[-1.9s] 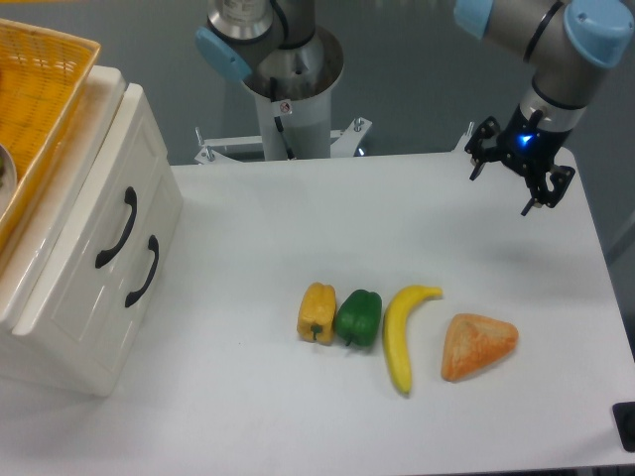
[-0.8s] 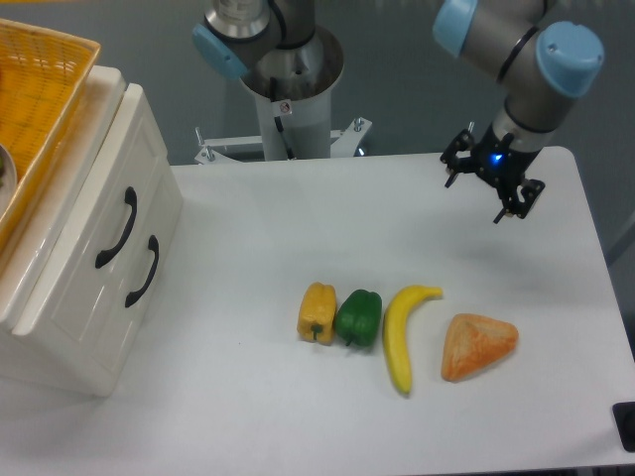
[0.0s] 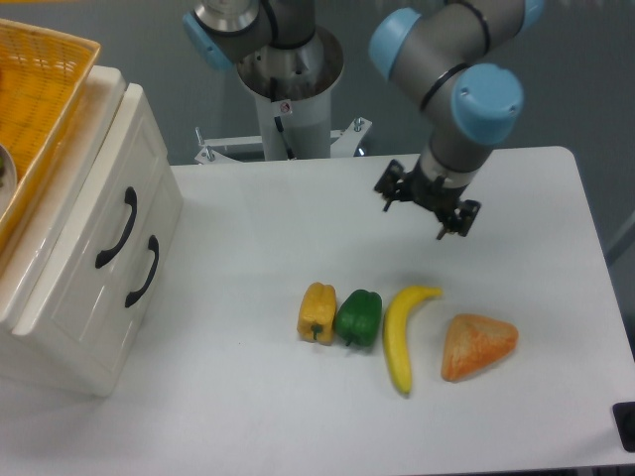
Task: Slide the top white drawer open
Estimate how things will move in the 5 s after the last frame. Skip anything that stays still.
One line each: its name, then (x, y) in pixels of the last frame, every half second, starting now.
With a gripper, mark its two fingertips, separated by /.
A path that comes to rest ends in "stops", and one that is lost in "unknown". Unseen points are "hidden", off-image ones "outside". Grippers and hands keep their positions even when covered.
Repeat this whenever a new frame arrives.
gripper: (437, 233)/(388, 207) (384, 254)/(331, 233) (326, 264)/(271, 246) (269, 264)/(213, 246) (233, 252)/(174, 236) (197, 250)/(138, 230) (192, 250)/(133, 230) (190, 253)/(130, 235) (188, 251)/(129, 233) (186, 249)/(127, 231) (182, 250)/(124, 232)

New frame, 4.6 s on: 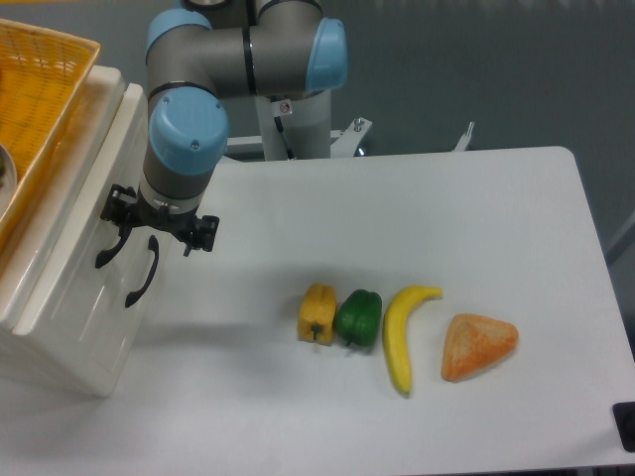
white drawer with black handle: (24, 220) (24, 220) (24, 220) (30, 221) (42, 223) (61, 225) (79, 226) (96, 227) (114, 227) (130, 227) (140, 228)
gripper: (186, 249)/(127, 231) (182, 250)/(124, 232) (182, 253)/(124, 235) (190, 256)/(132, 238) (200, 261)/(143, 242) (218, 264)/(162, 244) (239, 267)/(183, 247) (251, 267)/(196, 245) (268, 267)/(214, 244) (283, 267)/(229, 243) (295, 265)/(241, 242)

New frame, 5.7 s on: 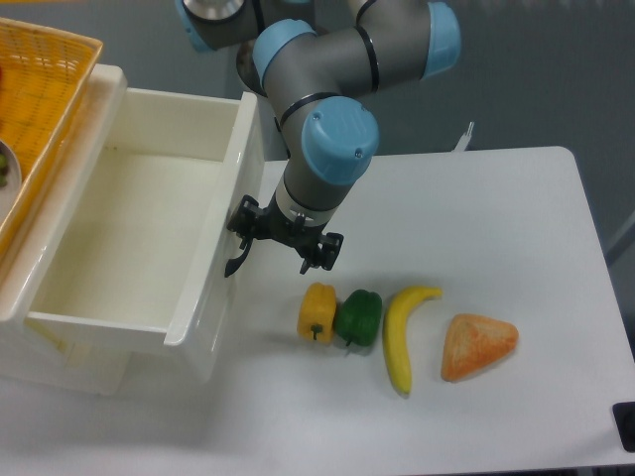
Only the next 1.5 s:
gripper: (302, 266)/(247, 244) (296, 270)/(242, 247) (305, 268)/(250, 246) (343, 264)/(289, 238)

